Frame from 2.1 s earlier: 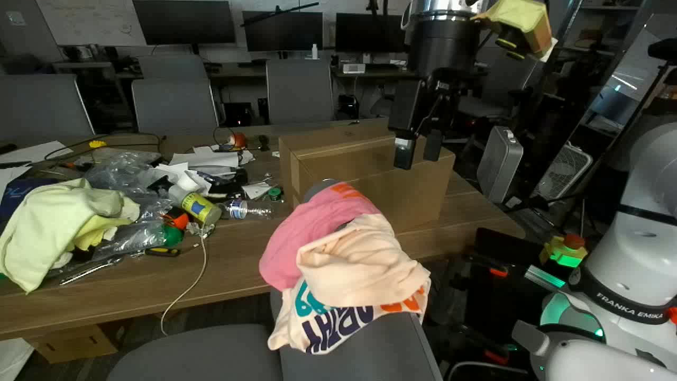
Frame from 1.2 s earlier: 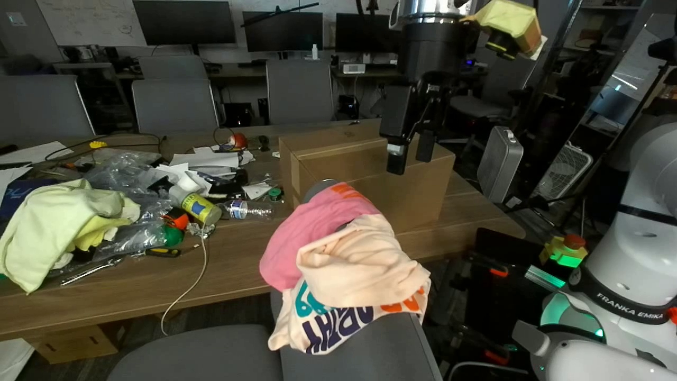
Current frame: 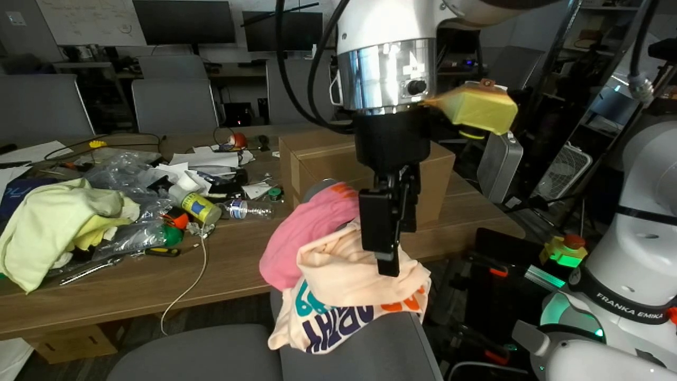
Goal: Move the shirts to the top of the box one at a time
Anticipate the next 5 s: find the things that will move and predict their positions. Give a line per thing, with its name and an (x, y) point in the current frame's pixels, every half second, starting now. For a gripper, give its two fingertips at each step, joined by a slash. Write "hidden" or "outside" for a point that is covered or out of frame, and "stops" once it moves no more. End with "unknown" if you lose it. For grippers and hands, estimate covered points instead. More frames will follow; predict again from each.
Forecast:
peach printed shirt: (352, 284) (352, 284) (351, 286) (349, 287) (351, 287) (353, 272) (352, 234) (338, 197) (337, 147) (350, 114) (368, 104)
gripper: (408, 231)/(392, 273) (399, 250)/(383, 296) (388, 255)/(369, 301) (380, 266)/(371, 288) (375, 271)/(370, 281) (366, 247)/(361, 257) (360, 199)/(353, 207) (352, 157)/(344, 163) (350, 97)/(340, 98) (365, 65)/(355, 63) (388, 60)/(378, 58)

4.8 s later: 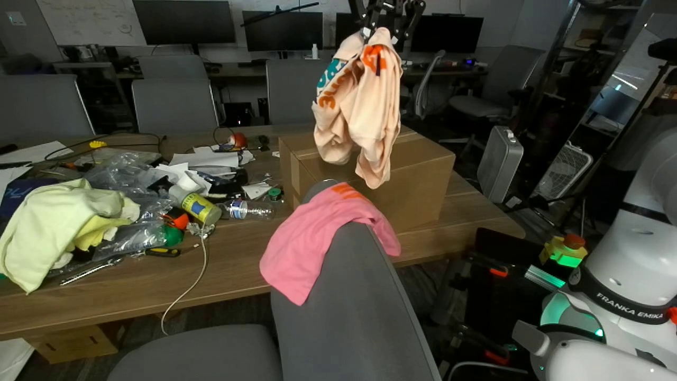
peach printed shirt: (360, 102) (380, 108) (373, 97) (364, 87) (372, 110) (379, 133) (384, 149) stops
gripper: (378, 59)/(368, 56) (395, 66)/(386, 63) (381, 67)/(372, 64) (371, 48)/(363, 44) (392, 35)/(386, 32) (395, 36)/(385, 29) (385, 61)/(355, 47) (380, 100)/(337, 88) (391, 136)/(339, 135) (399, 162)/(353, 176) (384, 168)/(350, 194)

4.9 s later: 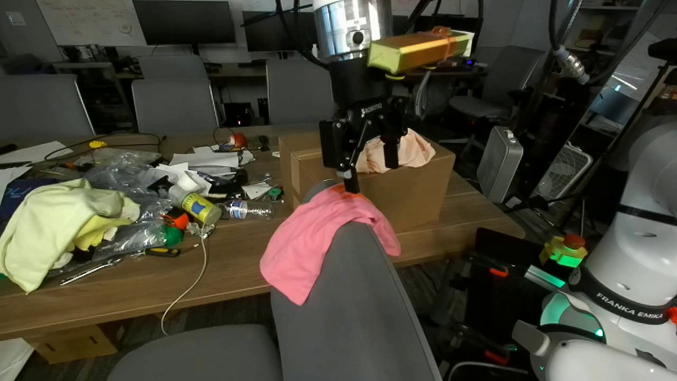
pink shirt: (320, 236) (320, 236) (320, 236) (320, 236) (319, 237) (321, 238) (323, 237) (322, 222) (320, 207) (317, 172) (324, 148)
gripper: (391, 167)/(356, 191) (357, 176)/(321, 200) (351, 192)/(314, 218) (353, 203)/(316, 231) (354, 206)/(318, 233) (354, 207)/(321, 231) (349, 212)/(336, 221) (342, 212)/(337, 216) (326, 174)/(320, 177) (317, 125)/(311, 127) (328, 102)/(322, 103)

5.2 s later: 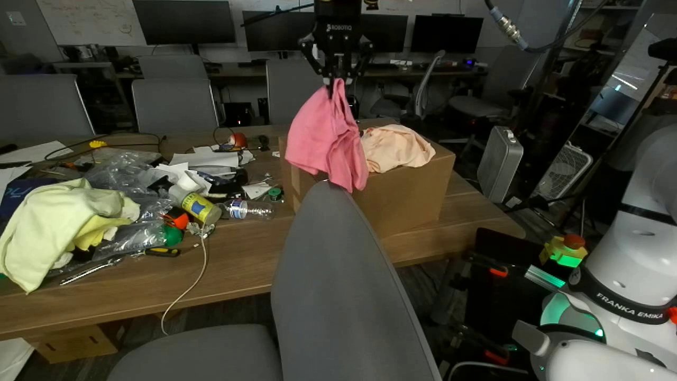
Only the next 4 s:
pink shirt: (328, 139) (350, 131) (370, 124) (372, 115) (374, 113) (373, 147) stops
gripper: (338, 95)/(332, 95) (361, 83)/(356, 83) (381, 81)/(376, 80) (388, 66)/(383, 66) (391, 38)/(379, 34) (400, 64)/(367, 57) (400, 91)/(355, 88) (429, 108)/(382, 116) (443, 115)/(411, 129)

